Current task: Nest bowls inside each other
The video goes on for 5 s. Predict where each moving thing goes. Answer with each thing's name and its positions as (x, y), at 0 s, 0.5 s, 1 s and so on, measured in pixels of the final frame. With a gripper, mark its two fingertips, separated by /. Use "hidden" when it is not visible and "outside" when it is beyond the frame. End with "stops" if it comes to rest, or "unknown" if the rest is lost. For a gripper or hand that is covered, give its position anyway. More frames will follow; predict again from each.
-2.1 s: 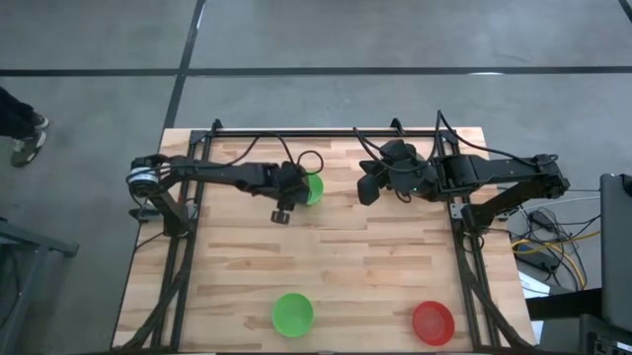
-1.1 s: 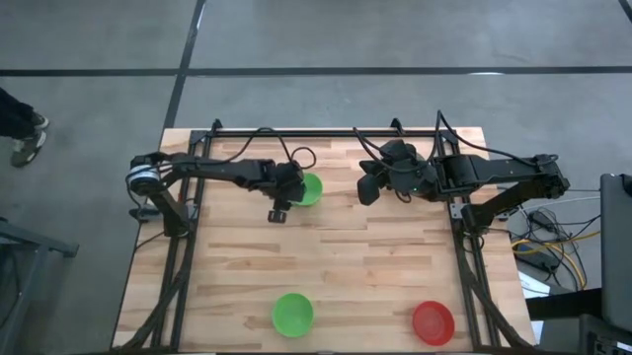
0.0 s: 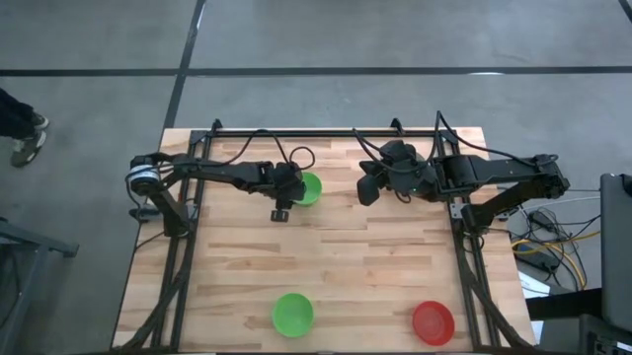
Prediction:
green bowl: (305, 188) (297, 183) (302, 181) (308, 179) (319, 175) (321, 181) stops
robot's left gripper: (295, 195)/(294, 202) (294, 198)/(294, 200) (295, 198)/(295, 198) (303, 192)/(303, 192) (314, 191)/(313, 191) (313, 199)/(312, 199) (313, 202)/(313, 203) stops
robot's right gripper: (361, 164)/(361, 164) (361, 164)/(361, 164) (361, 164)/(361, 164) (377, 169)/(377, 169) (373, 169)/(373, 169) (369, 169)/(369, 169) (369, 169)/(369, 169) (369, 168)/(369, 168) (355, 175)/(357, 173) (355, 177)/(364, 173) (354, 173)/(363, 169)

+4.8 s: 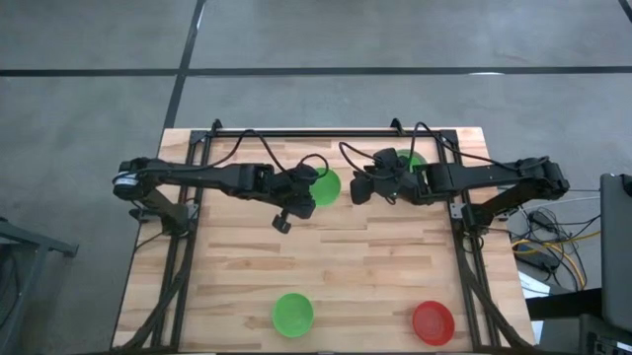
robot's right gripper: (354, 173)/(363, 168) (349, 176)/(357, 172) (344, 175)/(352, 172) (344, 175)/(350, 173) (343, 193)/(348, 189) (352, 180)/(358, 178) (338, 179)/(344, 176) (338, 184)/(344, 181) (335, 183)/(342, 180) stops

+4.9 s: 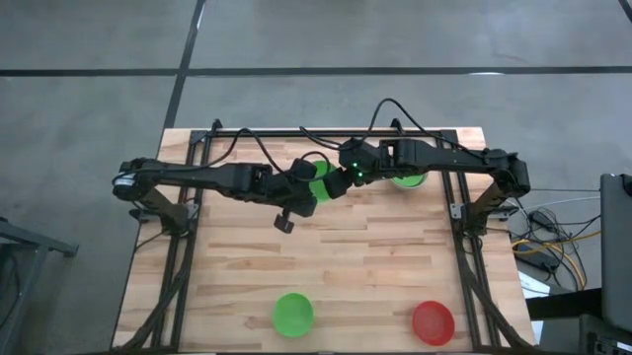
robot's right gripper: (332, 181)/(338, 178) (332, 181)/(338, 178) (335, 178)/(337, 177) (336, 178)/(336, 178) (337, 179)/(337, 179) (337, 180)/(337, 180) (339, 182)/(339, 182) (339, 182)/(339, 182) (339, 181)/(339, 181) (339, 181)/(339, 181) (345, 183)/(345, 183)

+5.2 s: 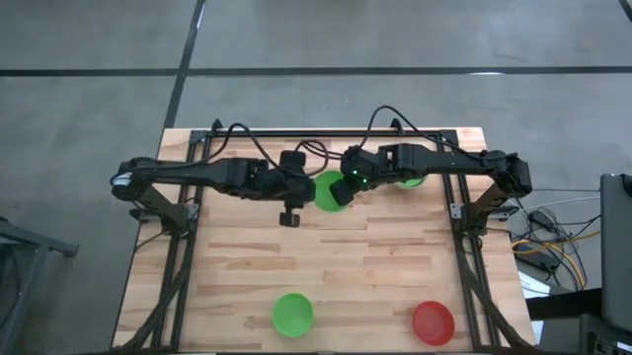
green bowl: (331, 191) (341, 177) (371, 165) (393, 154) (404, 145) (404, 147) (407, 159) (408, 162) stops
robot's left gripper: (313, 185)/(312, 193) (302, 185)/(302, 193) (311, 187)/(311, 194) (321, 186)/(321, 194) (322, 188)/(322, 195) (324, 187)/(324, 195) (321, 174)/(322, 182) (309, 160)/(311, 168) (301, 164)/(303, 172) (300, 169)/(302, 177) (300, 173)/(301, 181)
robot's right gripper: (345, 182)/(345, 182) (355, 169)/(355, 169) (393, 157)/(393, 157) (408, 154)/(408, 154) (420, 146)/(420, 146) (417, 150)/(417, 150) (422, 164)/(422, 164) (421, 162)/(421, 162) (422, 164)/(422, 164) stops

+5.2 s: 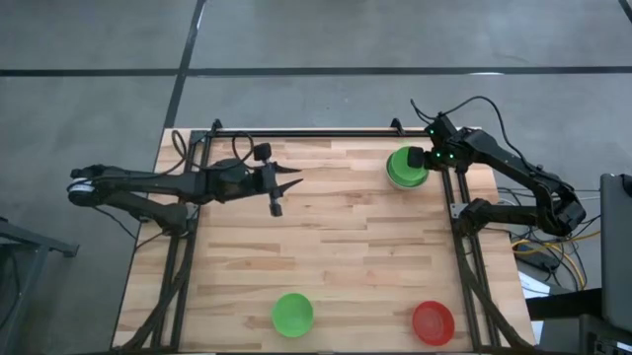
robot's right gripper: (423, 167)/(423, 167) (423, 166)/(423, 166) (423, 166)/(423, 166) (417, 163)/(417, 163) (418, 173)/(418, 173) (419, 171)/(419, 171) (422, 171)/(423, 172) (418, 168)/(423, 169) (414, 157)/(419, 157) (415, 152)/(419, 153) (405, 162)/(407, 162)

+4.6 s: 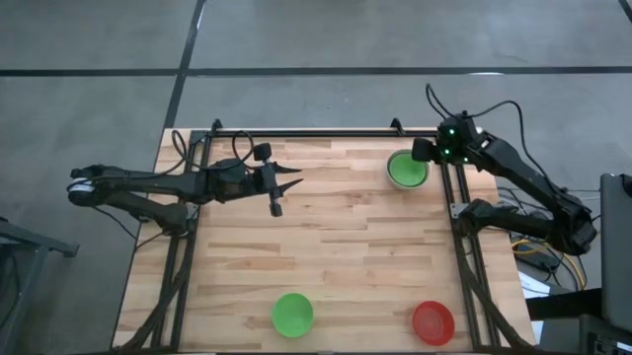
robot's right gripper: (415, 153)/(418, 153) (401, 161)/(404, 161) (391, 161)/(392, 159) (392, 174)/(391, 170) (400, 196)/(398, 191) (394, 207)/(392, 202) (405, 201)/(403, 196) (398, 208)/(397, 204) stops

